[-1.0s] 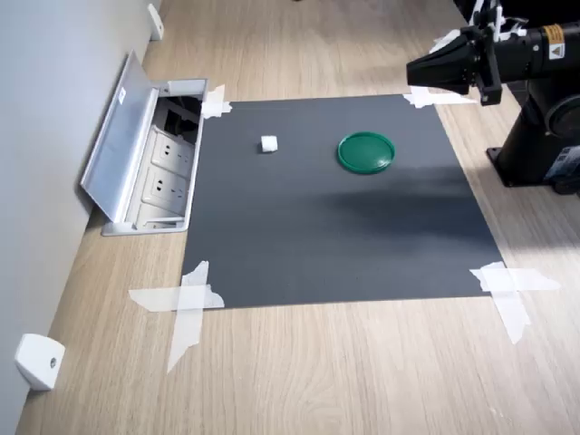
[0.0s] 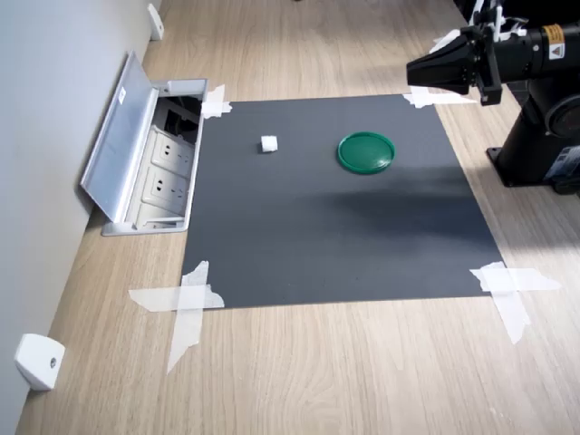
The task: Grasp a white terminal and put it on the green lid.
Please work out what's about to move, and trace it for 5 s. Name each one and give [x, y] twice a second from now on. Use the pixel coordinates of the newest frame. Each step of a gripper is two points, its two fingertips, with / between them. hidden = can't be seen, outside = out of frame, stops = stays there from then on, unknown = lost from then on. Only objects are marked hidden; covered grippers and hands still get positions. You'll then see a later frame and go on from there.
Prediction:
black robot gripper: [408, 76]/[407, 73] [408, 76]/[407, 72] [404, 80]/[403, 75] [394, 91]/[392, 87] [341, 105]/[339, 101] [298, 137]/[292, 127] [304, 136]/[292, 114] [279, 144]/[269, 123] [283, 156]/[273, 135] [274, 154]/[269, 140] [274, 151]/[270, 141]

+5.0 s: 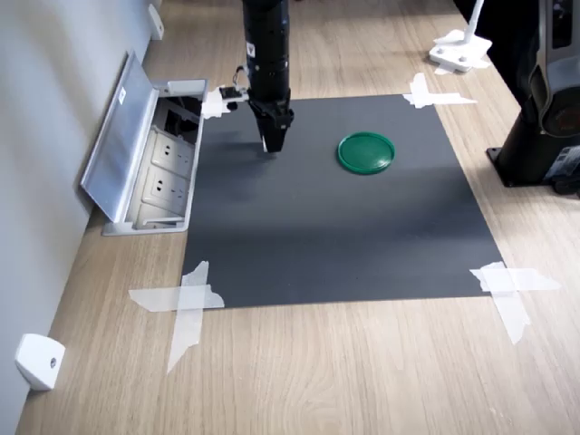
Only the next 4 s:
white terminal: [270, 143] [319, 142] [367, 140] [365, 141] [365, 147] stops
black robot gripper: [274, 151]/[270, 141] [324, 150]/[317, 140] [373, 150]/[363, 138] [372, 150]/[362, 139] [375, 152]/[362, 133] [362, 119]/[353, 101] [379, 76]/[375, 65] [396, 49]/[395, 45] [408, 79]/[407, 74]

